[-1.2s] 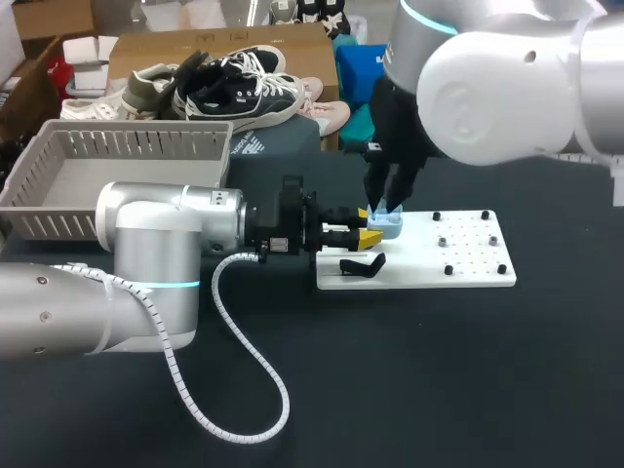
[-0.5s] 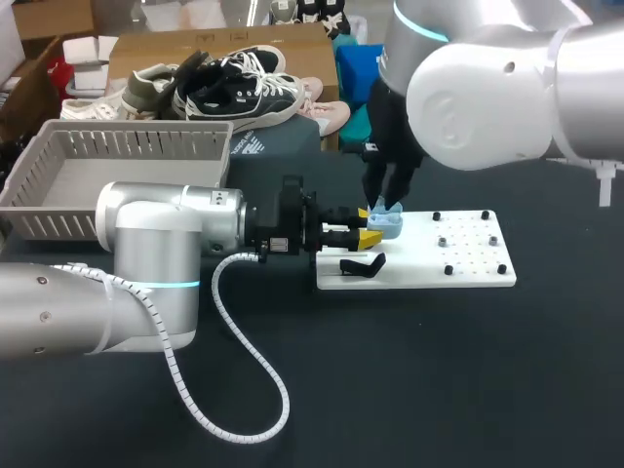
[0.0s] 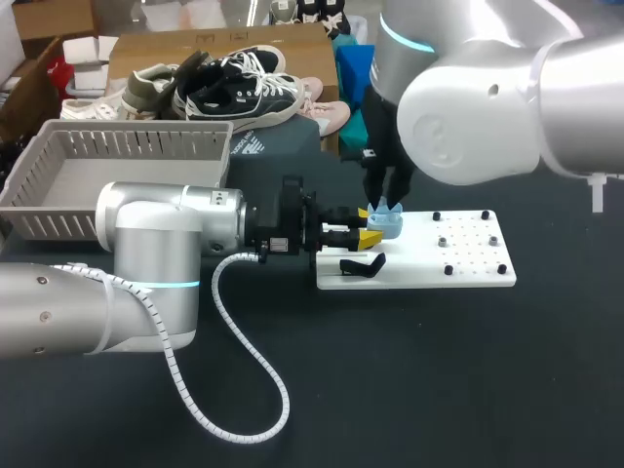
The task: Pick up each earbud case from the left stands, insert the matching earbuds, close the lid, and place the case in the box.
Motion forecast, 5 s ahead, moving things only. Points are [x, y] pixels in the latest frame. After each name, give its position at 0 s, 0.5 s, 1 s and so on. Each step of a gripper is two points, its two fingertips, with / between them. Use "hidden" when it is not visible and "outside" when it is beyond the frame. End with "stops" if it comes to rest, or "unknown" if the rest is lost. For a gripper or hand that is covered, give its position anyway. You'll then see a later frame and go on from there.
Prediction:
light blue earbud: [382, 206] [380, 207] [380, 209] [380, 210] [379, 211] [379, 212] [378, 217] stops
robot's right gripper: [377, 206]/[387, 205] [376, 209]/[386, 207] [375, 211]/[384, 210] [375, 212]/[384, 211] [374, 213]/[384, 212] [374, 215]/[383, 215] [359, 207]/[385, 206] [378, 184]/[437, 192] [393, 195]/[451, 202] [394, 203]/[454, 210] [393, 192]/[453, 200]

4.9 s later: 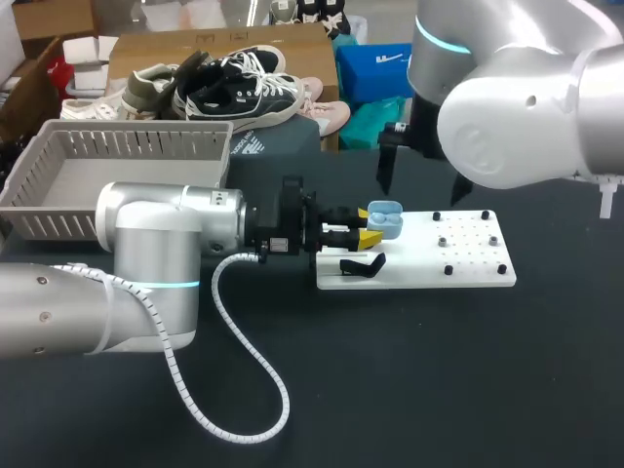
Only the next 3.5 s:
light blue earbud case: [385, 221] [385, 221] [385, 222] [376, 219] [352, 206] [309, 194] [233, 189] [180, 182]
robot's left gripper: [380, 222]/[380, 234] [380, 222]/[380, 234] [380, 222]/[380, 234] [379, 222]/[380, 234] [365, 209]/[366, 221] [304, 193]/[307, 205] [223, 191]/[229, 201] [161, 183]/[170, 191]
robot's right gripper: [391, 191]/[452, 200] [389, 194]/[447, 202] [389, 201]/[447, 209] [392, 196]/[451, 206] [417, 186]/[476, 202] [434, 191]/[491, 210] stops

